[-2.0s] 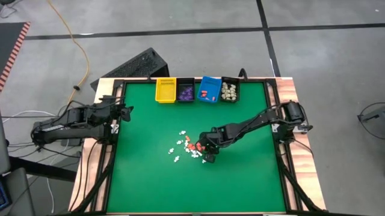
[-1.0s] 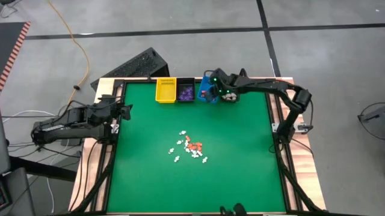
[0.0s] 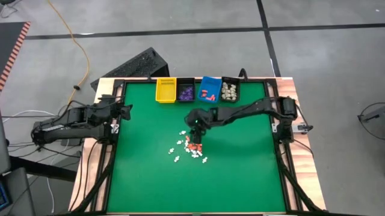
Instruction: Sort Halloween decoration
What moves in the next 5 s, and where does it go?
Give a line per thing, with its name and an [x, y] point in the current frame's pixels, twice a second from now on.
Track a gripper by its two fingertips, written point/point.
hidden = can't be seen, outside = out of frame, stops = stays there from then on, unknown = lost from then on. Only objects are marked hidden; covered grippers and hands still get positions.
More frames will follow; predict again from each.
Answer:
orange candy decoration: [188, 139] hidden hidden hidden hidden hidden [212, 97] stops
robot's right gripper: [189, 133]/[191, 126] [185, 142]/[189, 136] [189, 136]/[191, 135] [188, 131]/[188, 131] [197, 103]/[197, 103] [207, 91]/[210, 89] [198, 114]/[202, 109] [197, 146]/[199, 140] [196, 146]/[199, 141] [201, 145]/[203, 141] [198, 138]/[199, 137]

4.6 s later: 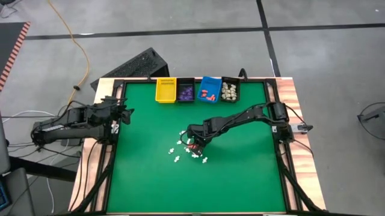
robot's right gripper: [201, 144]/[202, 142] [197, 132]/[198, 131] [206, 94]/[207, 93] [208, 88]/[215, 86] [196, 120]/[200, 115] [197, 144]/[199, 137] [197, 149]/[198, 142] [197, 146]/[197, 141] [199, 147]/[199, 146] [198, 126]/[199, 125] [207, 94]/[209, 92]

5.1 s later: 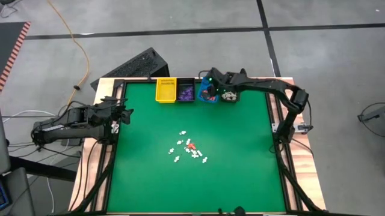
orange candy decoration: [193, 147] [193, 147] [193, 147] hidden hidden [195, 117] [204, 92] hidden hidden [209, 92] [209, 92]
robot's right gripper: [209, 92]/[212, 90] [200, 99]/[204, 96] [191, 141]/[194, 136] [192, 146]/[195, 141] [196, 144]/[197, 143] [197, 116]/[198, 115] [207, 94]/[212, 93] [199, 104]/[203, 100] [191, 139]/[191, 131] [190, 147]/[189, 139] [192, 147]/[191, 139]

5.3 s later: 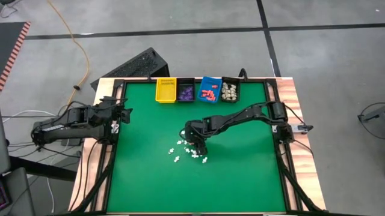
orange candy decoration: hidden hidden hidden [190, 141] hidden hidden [190, 140] [190, 127] [206, 86] [207, 83] [215, 95]
robot's right gripper: [193, 146]/[192, 139] [195, 143]/[195, 143] [192, 138]/[192, 138] [190, 137]/[190, 133] [190, 143]/[188, 136] [193, 144]/[192, 137] [193, 141]/[193, 140] [194, 128]/[194, 127] [209, 89]/[209, 89] [209, 87]/[212, 84] [198, 101]/[201, 95]

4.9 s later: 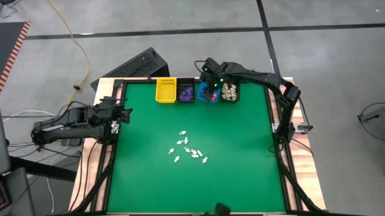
white ghost decoration: [182, 133] [182, 133] [182, 133] [182, 134] [172, 123] [167, 95] [167, 93] [166, 95] stops
robot's right gripper: [203, 95]/[207, 89] [181, 129]/[180, 121] [183, 136]/[183, 129] [184, 135]/[184, 132] [176, 128]/[176, 127] [167, 92]/[167, 92] [168, 91]/[171, 88] [164, 113]/[165, 107] [177, 144]/[176, 137] [182, 147]/[180, 141] [181, 144]/[181, 142]

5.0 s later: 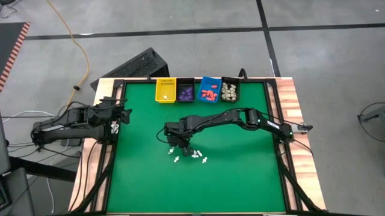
robot's right gripper: [181, 144]/[181, 142] [175, 133]/[175, 132] [162, 104]/[163, 103] [160, 79]/[161, 78] [164, 76]/[165, 75] [164, 82]/[167, 79] [168, 95]/[171, 91] [188, 136]/[187, 130] [187, 145]/[184, 140] [188, 144]/[185, 139] [187, 141]/[186, 140]

